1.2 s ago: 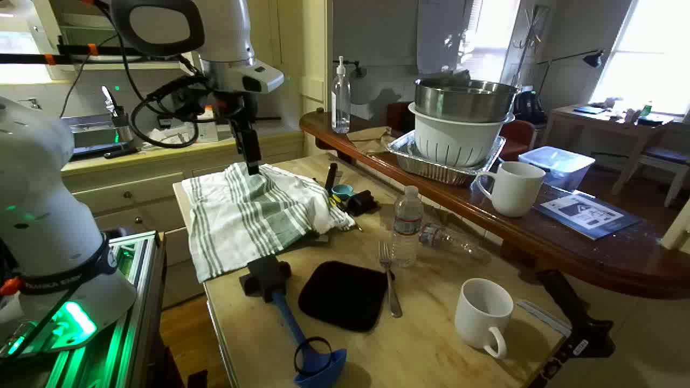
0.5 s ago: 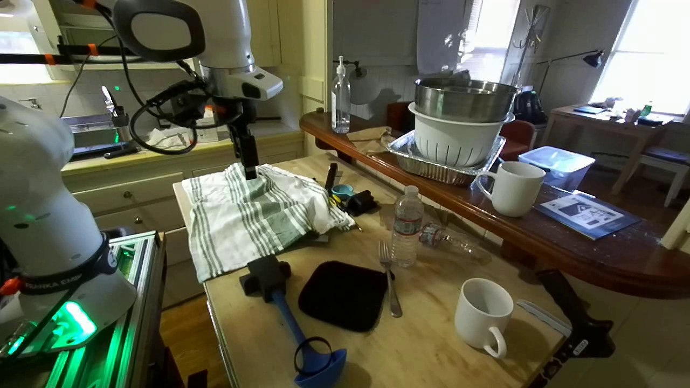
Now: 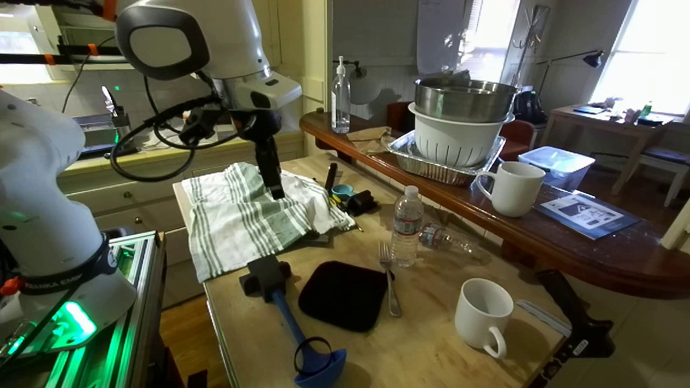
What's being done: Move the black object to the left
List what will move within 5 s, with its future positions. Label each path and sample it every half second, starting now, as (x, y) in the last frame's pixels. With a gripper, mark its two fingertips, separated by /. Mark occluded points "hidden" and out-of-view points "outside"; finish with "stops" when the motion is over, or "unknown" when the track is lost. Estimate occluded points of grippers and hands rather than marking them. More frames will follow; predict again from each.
black square pot holder: (343, 295) (343, 295) (343, 295) (343, 295) (343, 295) (343, 295) (343, 295) (340, 289) (336, 278) (327, 266) (316, 254)
silver fork: (390, 278) (390, 278) (390, 278) (390, 278) (390, 278) (390, 278) (390, 278) (388, 273) (383, 264) (373, 252) (365, 244)
gripper: (280, 198)/(276, 175) (304, 250)/(303, 223) (316, 264)/(314, 236) (342, 268)/(338, 239) (340, 279)/(338, 248) (340, 294)/(338, 262) (347, 307)/(342, 275) (355, 316)/(347, 283) (354, 303)/(342, 272) (344, 285)/(329, 257) (326, 271)/(311, 244)

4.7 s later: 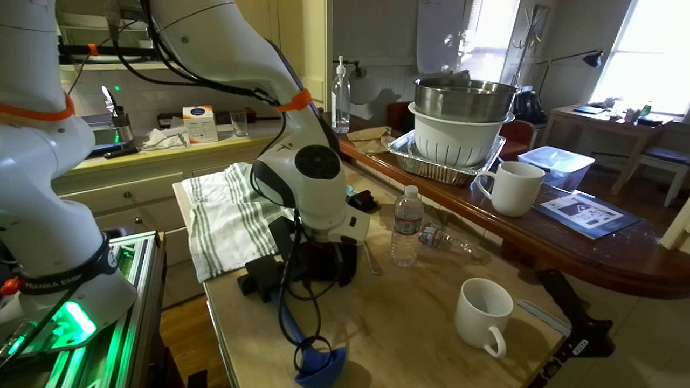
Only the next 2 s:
gripper: (336, 277)/(321, 250) (324, 267)/(310, 240) (340, 244)/(323, 221) (338, 220)/(320, 199) (300, 208)/(278, 188)

